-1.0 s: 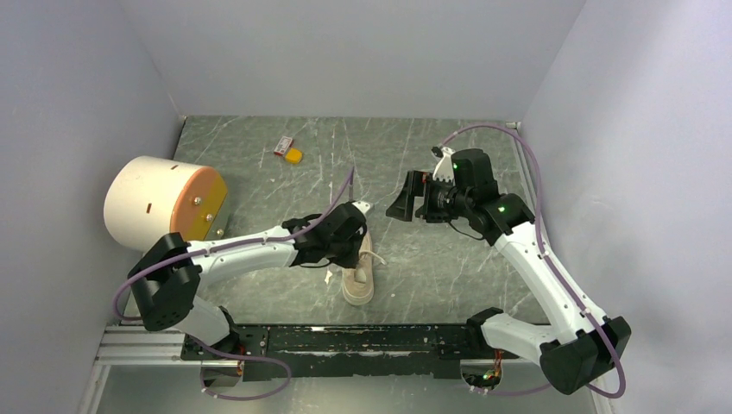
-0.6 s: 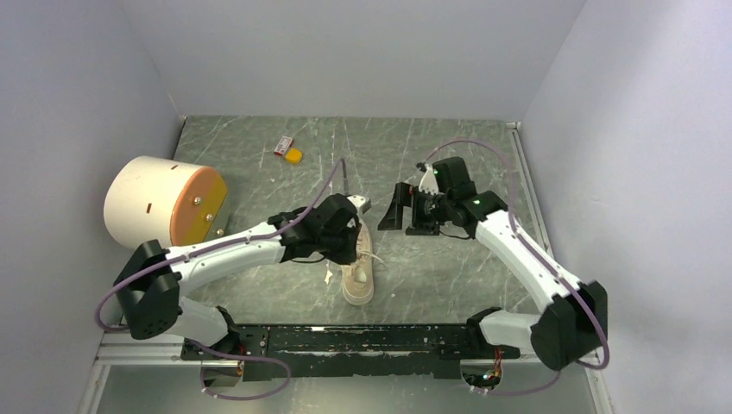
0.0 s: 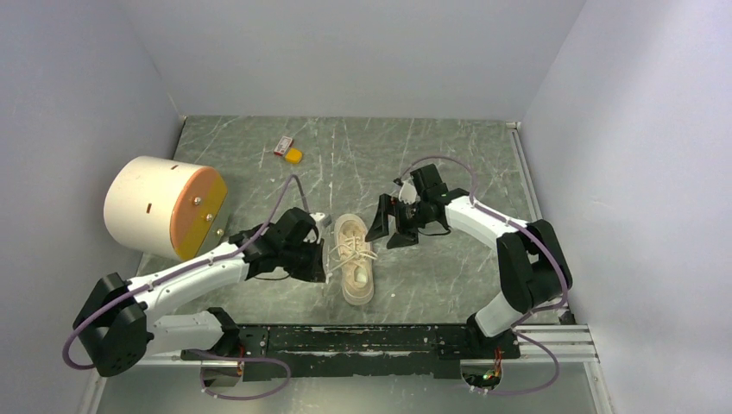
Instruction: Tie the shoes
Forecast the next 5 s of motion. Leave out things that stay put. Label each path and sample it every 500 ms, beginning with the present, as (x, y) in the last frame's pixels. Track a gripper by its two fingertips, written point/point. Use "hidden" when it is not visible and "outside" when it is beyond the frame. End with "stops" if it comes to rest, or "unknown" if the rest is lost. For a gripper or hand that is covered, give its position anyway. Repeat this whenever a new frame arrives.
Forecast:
robot's left gripper: (324, 277)/(325, 278) (316, 283)/(319, 283) (321, 253)/(336, 255) (325, 256)/(336, 256) (323, 259)/(335, 259) (323, 256)/(335, 255) (328, 248)/(340, 247) (342, 236)/(350, 236) (350, 238)/(355, 238) stops
robot's right gripper: (366, 239)/(387, 246) (366, 253)/(379, 258) (361, 240)/(373, 243) (345, 237)/(357, 235) (352, 234)/(354, 234) (368, 219)/(368, 219) (386, 210)/(386, 210) (386, 210)/(386, 210) (372, 234)/(397, 234) (368, 253)/(380, 257) (365, 258)/(372, 262)

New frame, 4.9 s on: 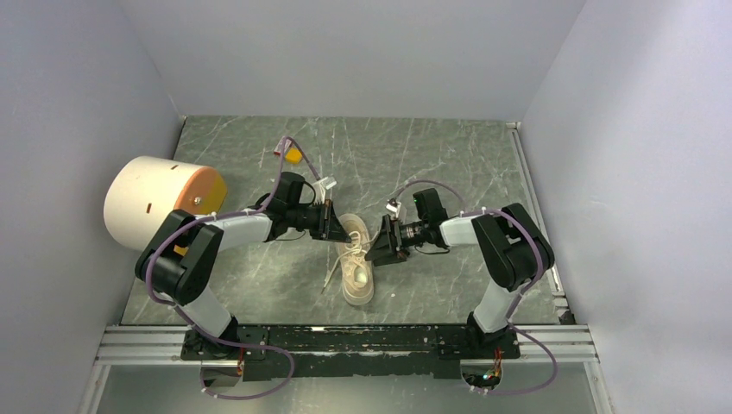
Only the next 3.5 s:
robot's left gripper: (350, 241)/(351, 241) (349, 244)/(349, 244) (342, 250)/(342, 250) (328, 270)/(328, 269) (318, 276)/(318, 276) (315, 278)/(316, 278) (293, 252)/(317, 248) (219, 117)/(257, 126)
robot's right gripper: (365, 257)/(373, 262) (367, 256)/(369, 257) (372, 256)/(372, 256) (378, 258)/(378, 258) (380, 260)/(381, 260) (384, 261)/(384, 261) (383, 230)/(404, 231) (435, 154)/(472, 150)

